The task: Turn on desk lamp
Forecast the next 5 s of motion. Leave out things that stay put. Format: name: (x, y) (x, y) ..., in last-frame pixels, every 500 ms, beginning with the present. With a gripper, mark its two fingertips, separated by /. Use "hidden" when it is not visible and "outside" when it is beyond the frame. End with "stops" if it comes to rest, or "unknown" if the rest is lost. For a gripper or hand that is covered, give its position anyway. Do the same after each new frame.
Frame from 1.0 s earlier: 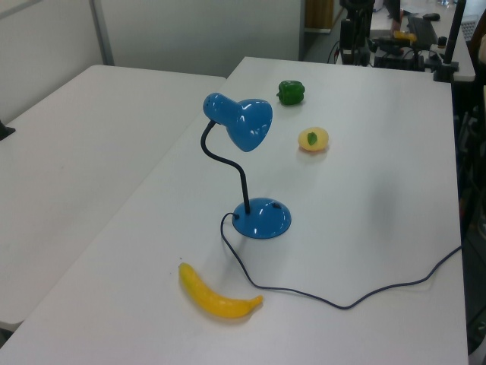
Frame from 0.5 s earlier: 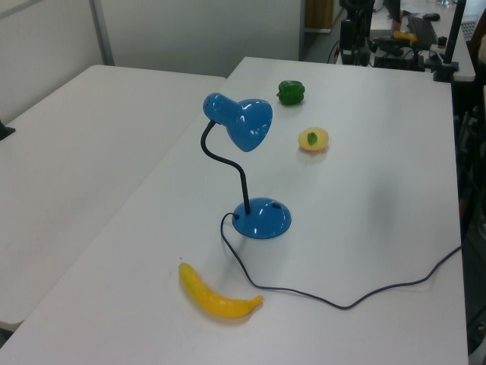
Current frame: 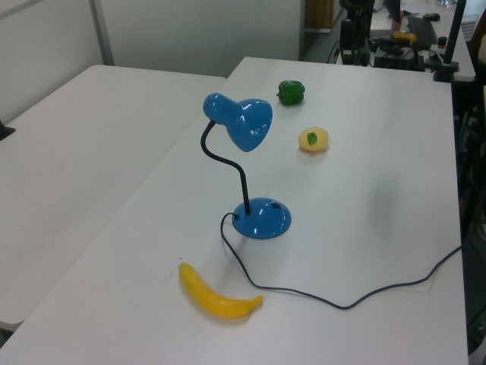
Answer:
gripper: (360, 47)/(349, 63) (358, 53)/(351, 64) (354, 61)/(354, 62) (342, 94)/(342, 94) (327, 127)/(327, 128) (305, 166)/(305, 166) (289, 185)/(289, 185) (280, 193)/(280, 193) (277, 199)/(277, 200) (273, 203)/(273, 203) (271, 203)/(271, 203)

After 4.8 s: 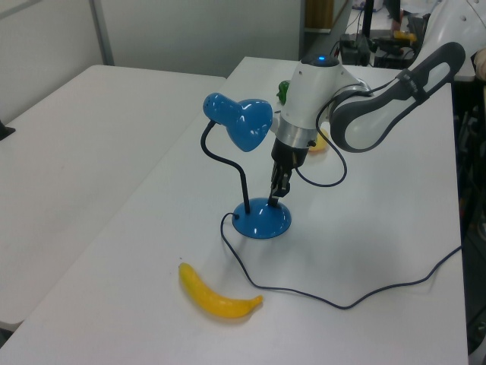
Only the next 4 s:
gripper: (271, 203)/(271, 203) (271, 203)/(271, 203) (270, 204)/(270, 204) (270, 204)/(270, 204) (294, 179)/(294, 179) (327, 124)/(327, 124) (341, 76)/(341, 76) (353, 55)/(345, 66) (352, 50)/(341, 66)

